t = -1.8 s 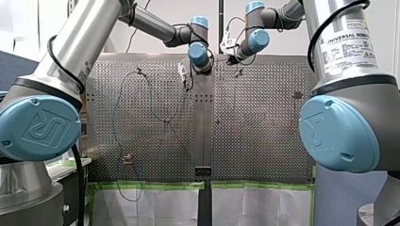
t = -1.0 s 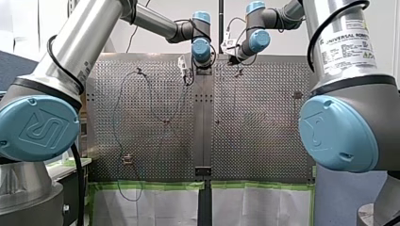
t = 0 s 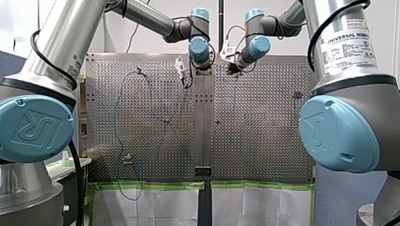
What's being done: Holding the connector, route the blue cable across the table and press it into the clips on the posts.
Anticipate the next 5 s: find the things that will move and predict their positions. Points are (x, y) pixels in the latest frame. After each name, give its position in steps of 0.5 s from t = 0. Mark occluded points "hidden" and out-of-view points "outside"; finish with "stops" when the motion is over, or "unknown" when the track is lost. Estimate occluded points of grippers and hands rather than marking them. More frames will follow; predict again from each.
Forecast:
blue cable with connector: (158, 119) (159, 119) (160, 120) (162, 121) (163, 122) (165, 122) stops
robot's left gripper: (205, 65) (204, 73) (205, 85) (206, 107) (205, 129) (210, 134) (209, 127) (209, 117) (206, 125) stops
robot's right gripper: (230, 70) (230, 69) (232, 81) (233, 99) (235, 117) (241, 120) (246, 121) (248, 121) (249, 122) (252, 118) (254, 118)

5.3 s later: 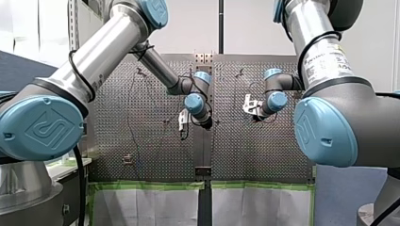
robot's left gripper: (210, 123) (216, 125) (232, 121) (234, 121) (235, 122) (237, 118) (235, 111) (237, 115) (233, 117) (235, 120) (236, 126)
robot's right gripper: (255, 118) (260, 109) stops

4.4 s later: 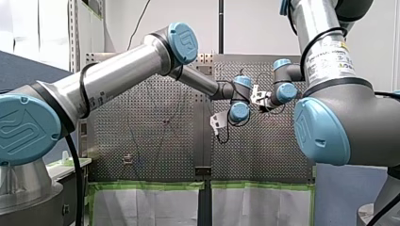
robot's left gripper: (234, 118) (236, 127) (236, 123) (237, 117) (237, 104) (239, 81) (235, 76) (232, 76) (225, 77) (231, 77) (232, 81)
robot's right gripper: (261, 108) (261, 108) (261, 108) (261, 103) (262, 87) (264, 70) stops

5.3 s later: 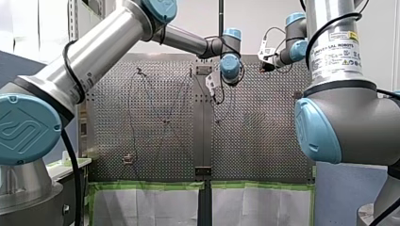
robot's left gripper: (234, 80) (233, 68) (228, 56) (219, 48) (217, 58) (216, 78) (217, 100) (211, 119) (208, 144) (203, 149) (203, 149)
robot's right gripper: (263, 67) (262, 67) (258, 67) (255, 67) stops

